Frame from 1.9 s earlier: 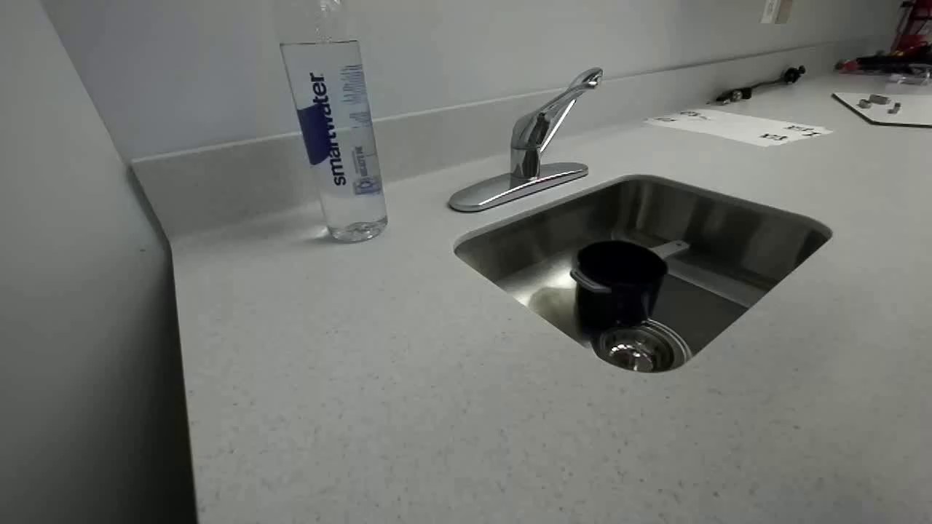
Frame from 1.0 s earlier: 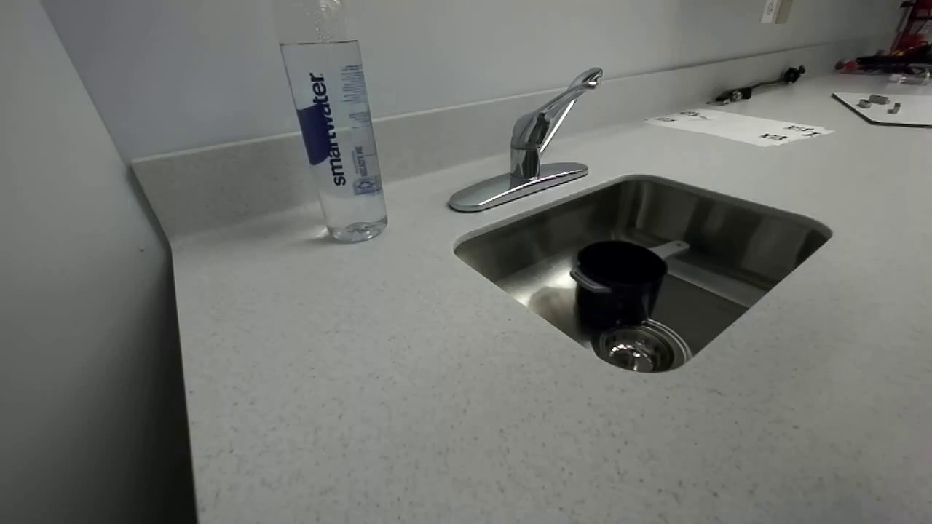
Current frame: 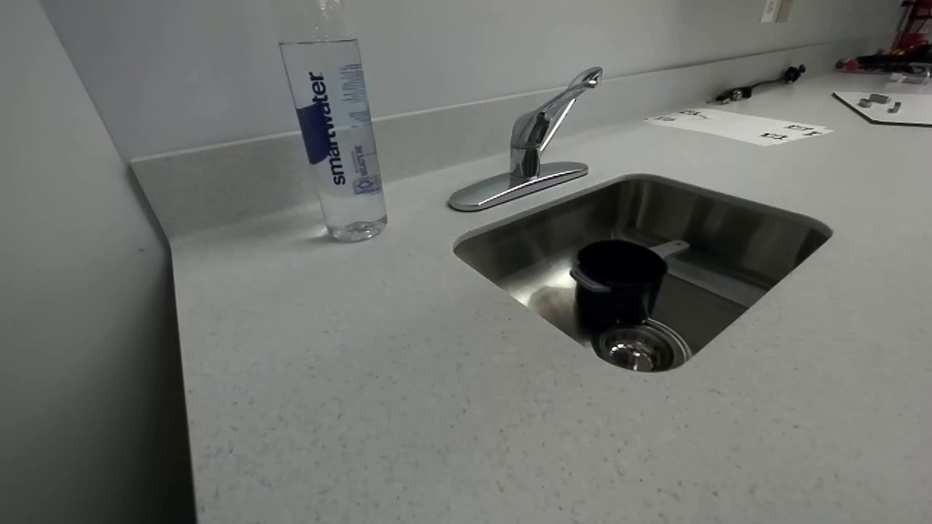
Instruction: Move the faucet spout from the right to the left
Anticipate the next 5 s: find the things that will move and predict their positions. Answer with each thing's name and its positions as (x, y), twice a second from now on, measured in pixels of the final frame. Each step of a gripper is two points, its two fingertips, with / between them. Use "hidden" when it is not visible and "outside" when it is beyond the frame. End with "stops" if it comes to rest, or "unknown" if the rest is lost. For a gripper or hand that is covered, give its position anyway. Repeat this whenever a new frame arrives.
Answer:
gripper: outside outside outside (794, 16)/(770, 17) (703, 32)/(676, 39) (680, 26)/(653, 34) (680, 31)/(653, 39) (653, 53)/(627, 66) (613, 55)/(585, 69) (586, 54)/(557, 68) (568, 68)/(540, 83)

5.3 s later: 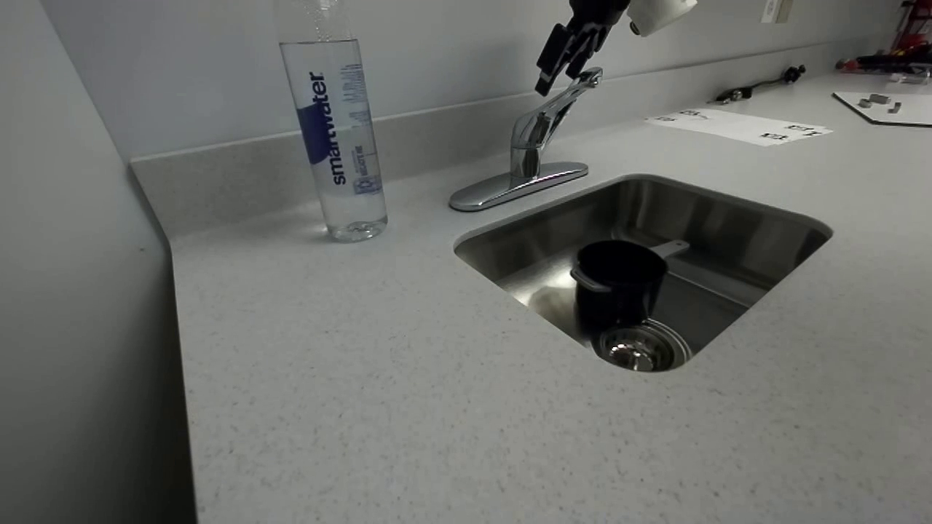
chrome faucet spout: (566, 109) (569, 109) (582, 110) (594, 111) (603, 112) (603, 112) (603, 112) (603, 112) (603, 112) (608, 113) (612, 113)
gripper: (568, 78)/(541, 94) (577, 84)/(551, 100) (600, 86)/(582, 101) (618, 88)/(610, 103) (609, 94)/(609, 108) (614, 108)/(618, 119) (609, 63)/(606, 74) (611, 73)/(603, 88) (616, 93)/(607, 108) (637, 100)/(635, 112) (642, 97)/(650, 107)

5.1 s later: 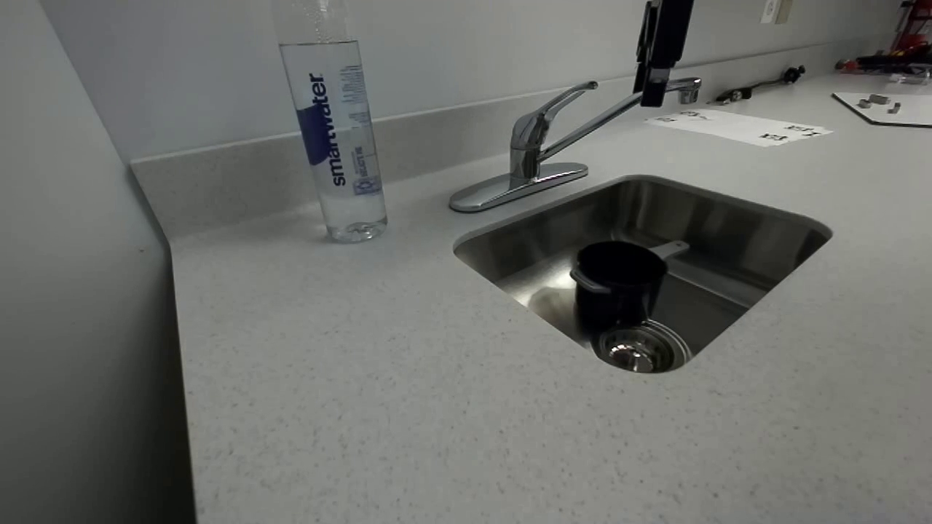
chrome faucet spout: (613, 114) (616, 115) (615, 115) (610, 118) (606, 119) (604, 119) (605, 119) (606, 119) (602, 120) (577, 124) (535, 131)
gripper: (642, 97)/(650, 107) (643, 100)/(656, 108) (643, 101)/(656, 109) (633, 106)/(652, 113) (627, 118)/(643, 127) (627, 133)/(642, 144) (631, 131)/(647, 144) (638, 133)/(656, 147) (629, 127)/(649, 139) (611, 132)/(632, 146) (560, 153)/(578, 172)

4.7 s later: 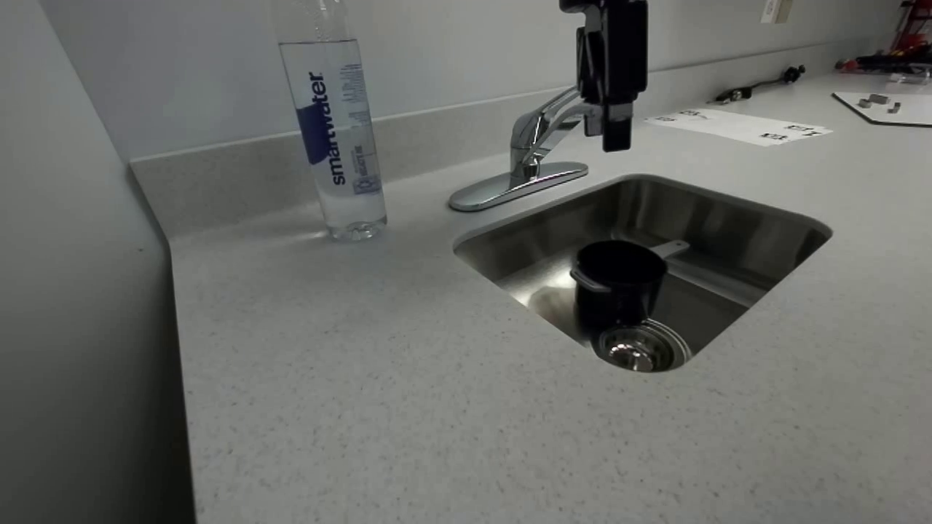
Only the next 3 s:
chrome faucet spout: (564, 125) (521, 133) (508, 132) (497, 130) stops
gripper: (596, 137)/(617, 151) (538, 156)/(552, 176) (492, 140)/(497, 160) (488, 113)/(489, 123) (550, 38)/(558, 33) outside outside

